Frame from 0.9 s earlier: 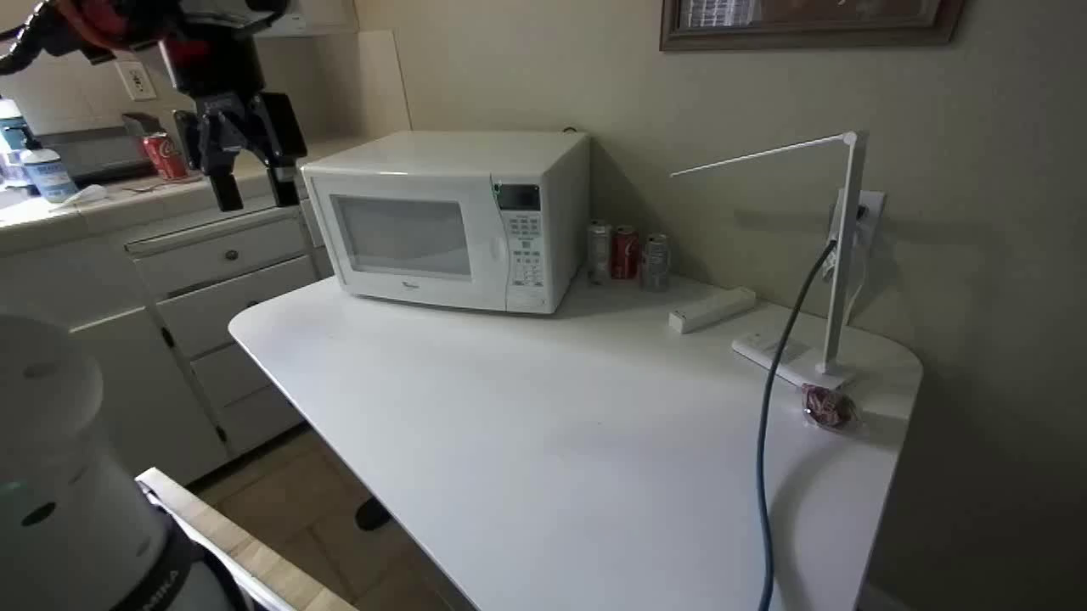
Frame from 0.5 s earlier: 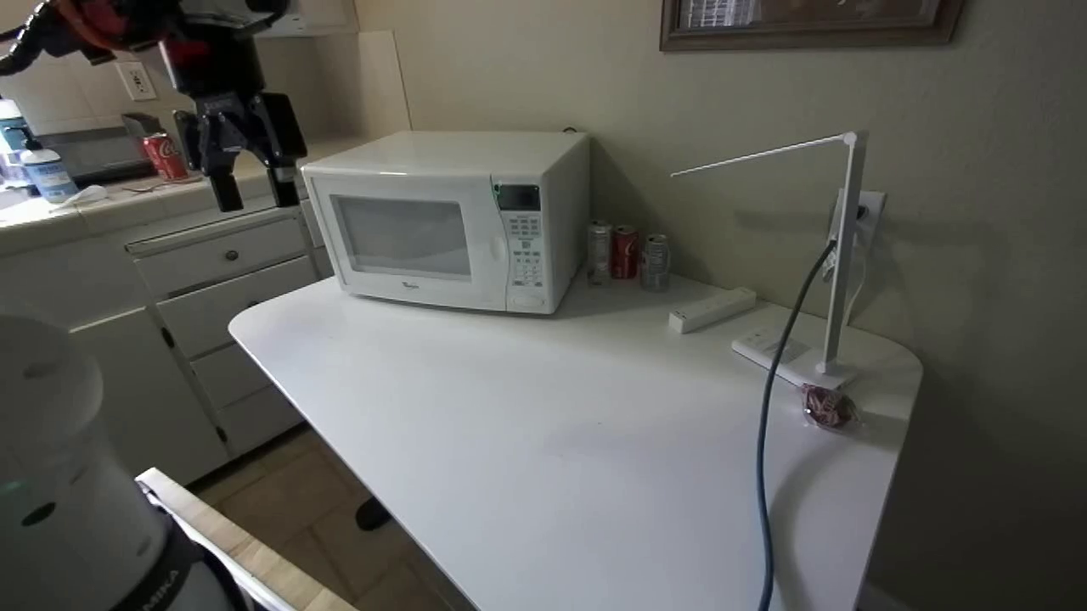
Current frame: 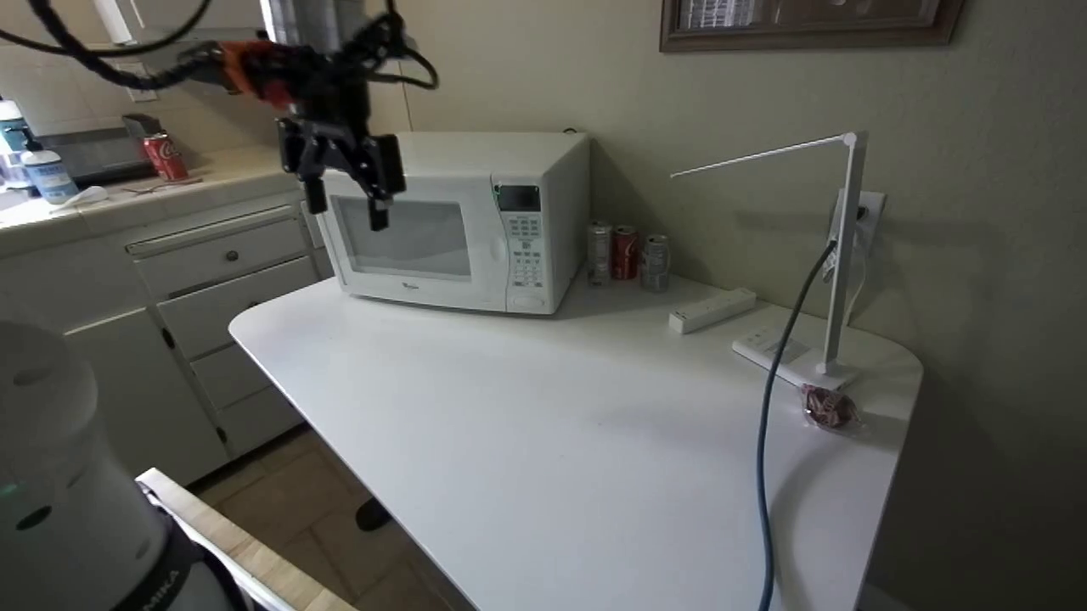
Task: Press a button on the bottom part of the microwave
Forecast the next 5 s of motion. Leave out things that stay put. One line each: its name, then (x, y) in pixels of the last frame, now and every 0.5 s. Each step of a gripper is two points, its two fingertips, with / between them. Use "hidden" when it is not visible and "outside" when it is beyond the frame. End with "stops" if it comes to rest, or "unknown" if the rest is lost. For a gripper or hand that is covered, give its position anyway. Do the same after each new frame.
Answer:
gripper: (380, 228)/(322, 214) (467, 295)/(418, 258) (474, 300)/(432, 260) (477, 296)/(435, 255) (473, 307)/(451, 265) (485, 301)/(480, 287) (502, 302)/(502, 301) (509, 291)/(509, 291) stops

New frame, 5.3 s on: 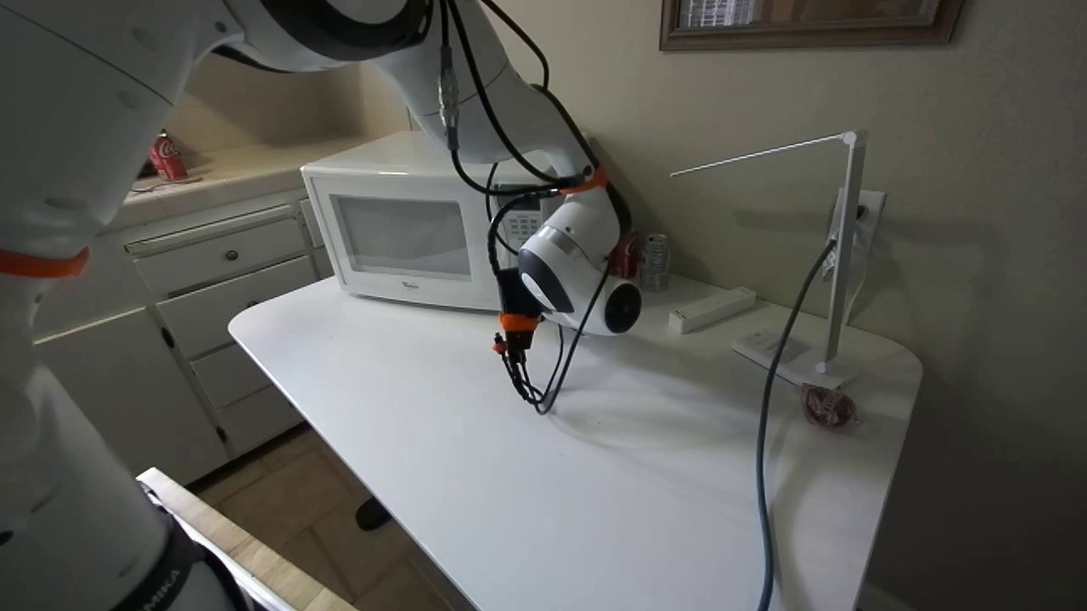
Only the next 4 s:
gripper: (512, 289)/(512, 288) (513, 289)/(513, 289) (513, 289)/(513, 288) (514, 287)/(514, 286) (515, 285)/(515, 285) (513, 284)/(513, 284) (509, 285)/(509, 281) (511, 287)/(494, 258) (533, 251)/(485, 219)

